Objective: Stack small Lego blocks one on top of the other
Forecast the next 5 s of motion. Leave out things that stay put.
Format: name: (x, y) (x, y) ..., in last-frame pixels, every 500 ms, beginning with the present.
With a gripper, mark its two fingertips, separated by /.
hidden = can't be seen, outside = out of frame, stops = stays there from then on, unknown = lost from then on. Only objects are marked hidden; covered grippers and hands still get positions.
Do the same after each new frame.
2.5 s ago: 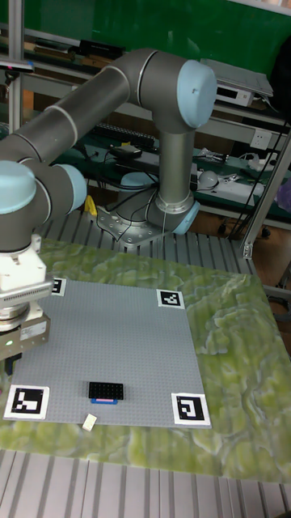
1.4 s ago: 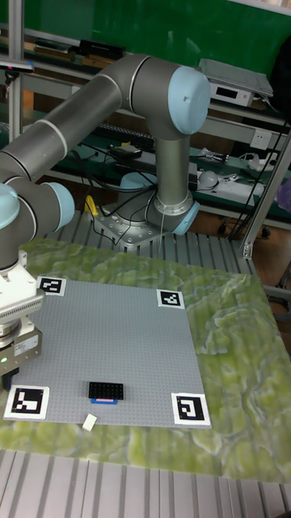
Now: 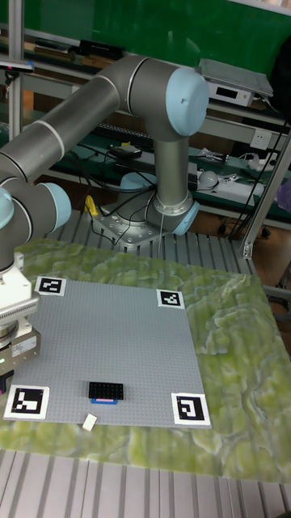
pink Lego brick: (0, 391) (5, 387) (11, 382) (48, 380) (84, 379) (96, 384) (104, 387) (107, 387) stops
robot gripper: (0, 396)/(4, 392) (2, 392)/(11, 388) (5, 388)/(19, 383) (41, 386)/(55, 383) (77, 383)/(90, 383) (89, 388)/(102, 389) (98, 391)/(110, 392) (101, 391)/(114, 392) stops

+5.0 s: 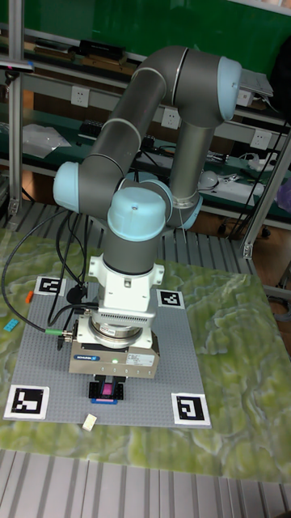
robot gripper: (101, 393)/(114, 394) (101, 393)/(114, 394) (101, 393)/(114, 394) (101, 393)/(113, 394) (101, 393)/(113, 393) (101, 393)/(113, 393) (100, 393)/(113, 393) (99, 393)/(112, 393) (98, 391)/(115, 391) (99, 388)/(121, 387) (100, 386)/(127, 384)

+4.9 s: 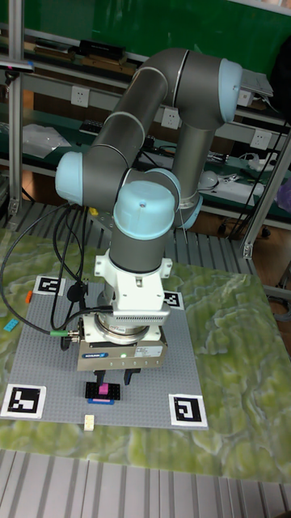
cream Lego brick: (89, 423) (88, 423) (86, 422) (85, 422) stops
robot gripper: (100, 386)/(127, 384) (102, 387)/(128, 385) (105, 388)/(129, 387) (106, 388)/(129, 387) (102, 388)/(127, 387) (99, 387)/(125, 386) (98, 388)/(125, 387) (97, 389)/(124, 387) stops

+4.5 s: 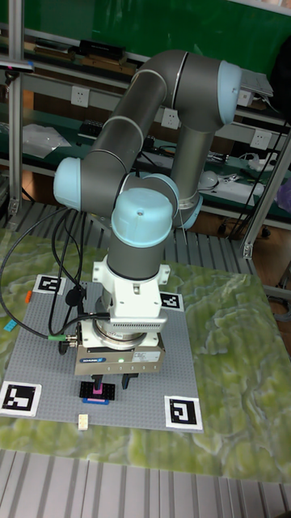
robot gripper: (97, 390)/(125, 388) (98, 391)/(126, 389) (99, 392)/(126, 390) (99, 392)/(127, 390) (100, 392)/(128, 390) (100, 391)/(127, 389) (99, 390)/(126, 389) (100, 389)/(127, 388) (96, 396)/(116, 395) (92, 402)/(106, 402) (89, 408)/(97, 408)

